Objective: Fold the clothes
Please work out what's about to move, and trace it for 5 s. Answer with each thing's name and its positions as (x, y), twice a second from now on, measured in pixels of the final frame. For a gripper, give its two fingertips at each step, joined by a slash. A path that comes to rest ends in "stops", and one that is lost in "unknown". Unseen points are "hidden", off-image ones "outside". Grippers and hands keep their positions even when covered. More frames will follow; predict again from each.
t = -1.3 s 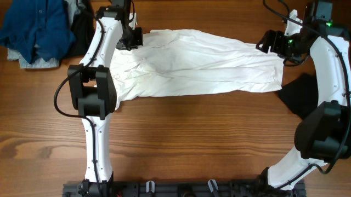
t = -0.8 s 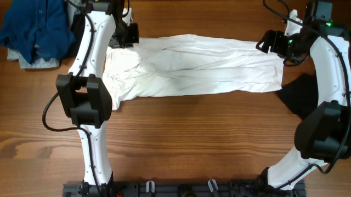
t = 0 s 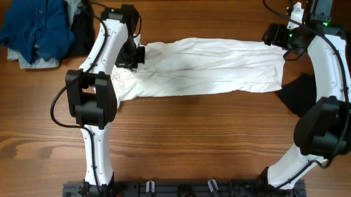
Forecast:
robot's left gripper: (136, 71)/(136, 71) (136, 71)/(136, 71) (136, 70)/(137, 70) (137, 69)/(137, 69) (137, 68)/(137, 68) (137, 67)/(137, 67) (137, 67)/(137, 67) (137, 67)/(137, 67) (137, 67)/(137, 67) (137, 67)/(137, 67) (129, 67)/(129, 67)
robot's right gripper: (265, 37)/(286, 43) (275, 35)/(293, 41) (276, 43)/(292, 51) (283, 41)/(287, 43) (284, 43)/(284, 43) (288, 36)/(288, 36) (276, 35)/(295, 39) (273, 40)/(285, 43) (277, 41)/(277, 42) (284, 39)/(284, 39) (294, 56)/(294, 56)

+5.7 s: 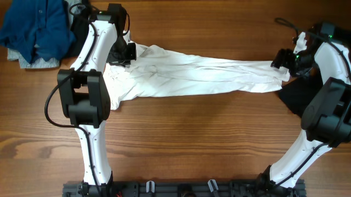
white T-shirt with black print: (183, 75) (181, 75) (180, 75) (180, 75) (180, 75) (180, 75) (182, 74) (185, 73) (188, 71) (179, 71) (169, 71)
robot's left gripper: (127, 66)/(129, 66) (114, 66)/(128, 64) (110, 65)/(127, 62) (109, 63)/(128, 60) (109, 64)/(128, 61) (109, 64)/(128, 61) (108, 64)/(129, 61) (108, 63)/(129, 60) (107, 62)/(131, 58) (107, 58)/(131, 54) (107, 57)/(131, 53)
robot's right gripper: (273, 65)/(290, 72) (273, 68)/(287, 73) (268, 71)/(291, 77) (269, 72)/(292, 77) (272, 68)/(295, 74) (269, 71)/(292, 74) (268, 74)/(291, 78) (273, 74)/(273, 74) (291, 54)/(292, 54) (243, 53)/(243, 53) (203, 54)/(204, 54)

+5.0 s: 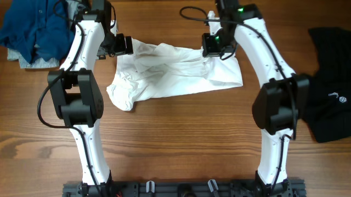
white T-shirt with black print: (169, 71) (168, 71) (167, 71) (166, 71) (166, 71) (166, 71) (168, 71) (158, 70) (157, 71) (175, 69) (183, 69)
robot's left gripper: (107, 57)/(131, 53) (107, 57)/(131, 53) (107, 58)/(131, 54) (111, 64)/(133, 62) (119, 65)/(138, 67) (128, 66)/(142, 67) (137, 70)/(142, 69) (127, 67)/(127, 67) (124, 67)/(124, 67) (163, 55)/(163, 55) (206, 52)/(206, 52)
robot's right gripper: (203, 54)/(204, 54) (185, 54)/(185, 54) (168, 59)/(190, 58) (219, 46)/(243, 49) (225, 47)/(248, 50) (225, 49)/(249, 53) (224, 50)/(248, 53) (212, 53)/(212, 53) (206, 72)/(206, 72) (211, 71)/(211, 71) (211, 71)/(211, 71)

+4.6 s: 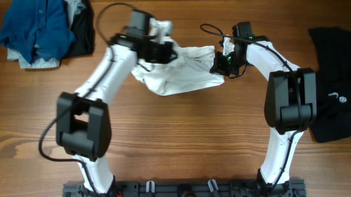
white T-shirt with black print: (179, 69) (184, 69) (189, 69) (188, 69) stops
robot's left gripper: (177, 55)/(177, 55) (207, 50)/(207, 50) (205, 49)/(211, 49) (140, 20)/(163, 13) (67, 45)/(86, 26) (64, 51)/(84, 32) stops
robot's right gripper: (211, 71)/(211, 71) (211, 71)/(211, 71) (223, 49)/(223, 49) (220, 39)/(228, 41) (181, 53)/(194, 51) (165, 60)/(179, 62) (168, 58)/(173, 58) (173, 52)/(174, 52) (193, 44)/(193, 44) (172, 47)/(186, 48) (164, 49)/(175, 50)

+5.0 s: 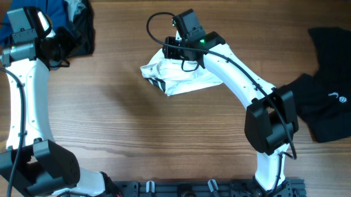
white T-shirt with black print: (185, 70) (185, 70) (186, 69) (188, 67) (196, 63) stops
robot's left gripper: (64, 54)/(84, 35) (64, 54)/(84, 35) (63, 54)/(84, 36) (62, 54)/(83, 36) (61, 54)/(83, 36) (58, 55)/(80, 37) stops
robot's right gripper: (164, 49)/(175, 50) (169, 53)/(178, 55) (171, 51)/(172, 51) (212, 43)/(212, 43) (212, 34)/(231, 39) (176, 47)/(190, 45) (163, 56)/(174, 57) (173, 60)/(173, 60) (218, 51)/(218, 51) (182, 57)/(192, 54) (181, 59)/(191, 56)

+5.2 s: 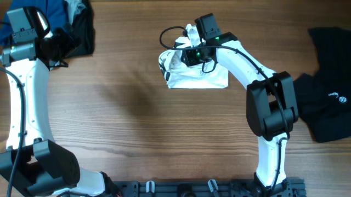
white T-shirt with black print: (196, 63) (196, 63) (198, 63) (200, 66) (201, 68) (201, 68) (208, 67) (210, 66) (210, 66) (211, 67) (177, 61)
robot's left gripper: (57, 55)/(79, 37) (57, 55)/(79, 37) (57, 55)/(79, 37) (57, 55)/(79, 37) (61, 58)/(82, 41) (62, 60)/(83, 42) (62, 60)/(83, 42) (90, 52)/(113, 41) (181, 54)/(202, 64) (181, 66)/(199, 81) (131, 47)/(152, 59)
robot's right gripper: (182, 58)/(189, 56) (196, 53)/(196, 53) (228, 75)/(228, 75) (231, 94)/(238, 95) (222, 58)/(232, 59) (226, 57)/(226, 57) (240, 52)/(250, 55) (239, 39)/(258, 44) (265, 40)/(287, 51) stops

